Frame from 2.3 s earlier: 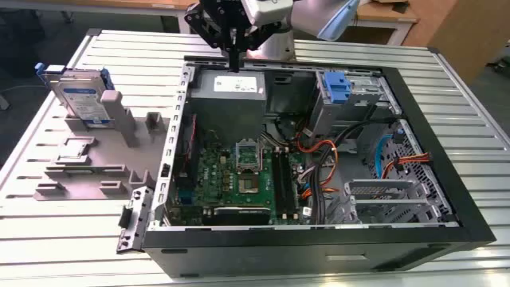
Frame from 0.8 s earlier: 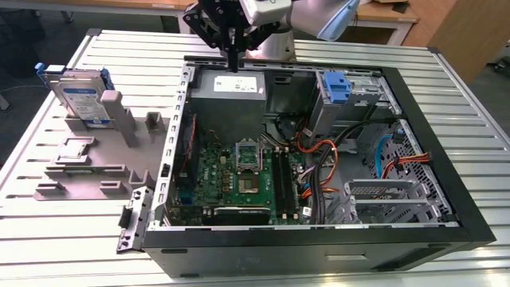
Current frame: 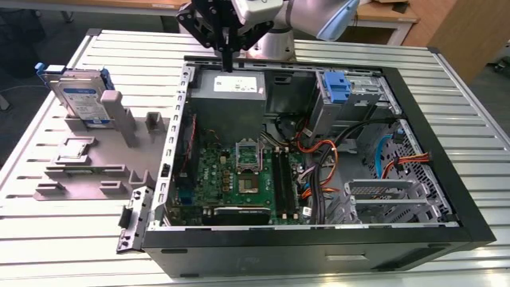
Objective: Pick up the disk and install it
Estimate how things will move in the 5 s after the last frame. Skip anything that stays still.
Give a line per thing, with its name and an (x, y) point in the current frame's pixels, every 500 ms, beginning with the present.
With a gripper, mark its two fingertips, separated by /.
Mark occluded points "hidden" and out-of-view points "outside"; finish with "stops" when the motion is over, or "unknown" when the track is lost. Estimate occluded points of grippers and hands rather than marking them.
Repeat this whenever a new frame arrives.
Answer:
gripper: (230, 69)/(230, 69) (227, 69)/(227, 69) (225, 69)/(225, 69) (224, 69)/(224, 69) (223, 69)/(223, 69) (222, 69)/(222, 69) (221, 69)/(221, 69) stops

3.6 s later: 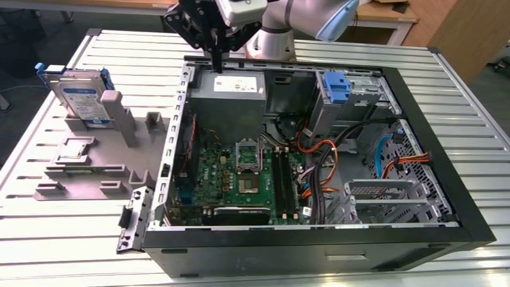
gripper: (220, 70)/(220, 70) (219, 70)/(219, 70) (218, 71)/(218, 71) (218, 71)/(218, 71) (217, 72)/(217, 72) (216, 73)/(216, 73) (213, 74)/(213, 74) (212, 74)/(212, 74) (212, 74)/(212, 74) (211, 73)/(211, 73) (207, 73)/(207, 73)

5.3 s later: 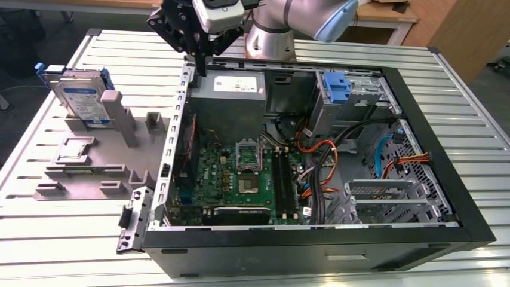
gripper: (204, 73)/(204, 73) (203, 73)/(203, 73) (203, 73)/(203, 73) (201, 74)/(201, 74) (200, 74)/(200, 74) (198, 74)/(198, 74) (196, 74)/(196, 74) (194, 74)/(194, 74) (193, 75)/(193, 75) stops

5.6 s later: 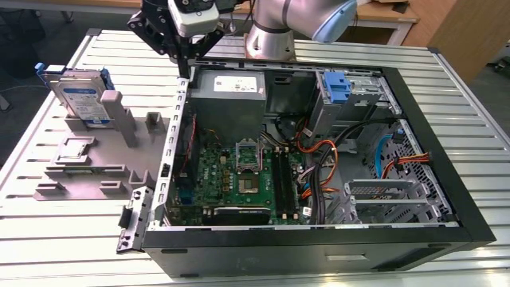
gripper: (188, 75)/(188, 75) (186, 76)/(186, 76) (179, 76)/(179, 76) (167, 73)/(167, 73) (152, 70)/(152, 70) (136, 70)/(136, 70) (123, 69)/(123, 69) (113, 67)/(112, 67) (102, 66)/(102, 66) (90, 66)/(90, 66) (77, 67)/(77, 67)

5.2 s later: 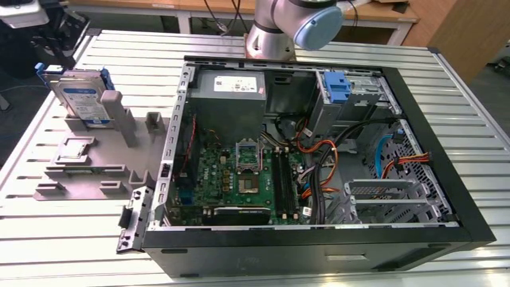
gripper: (73, 67)/(73, 67) (63, 66)/(63, 66) stops

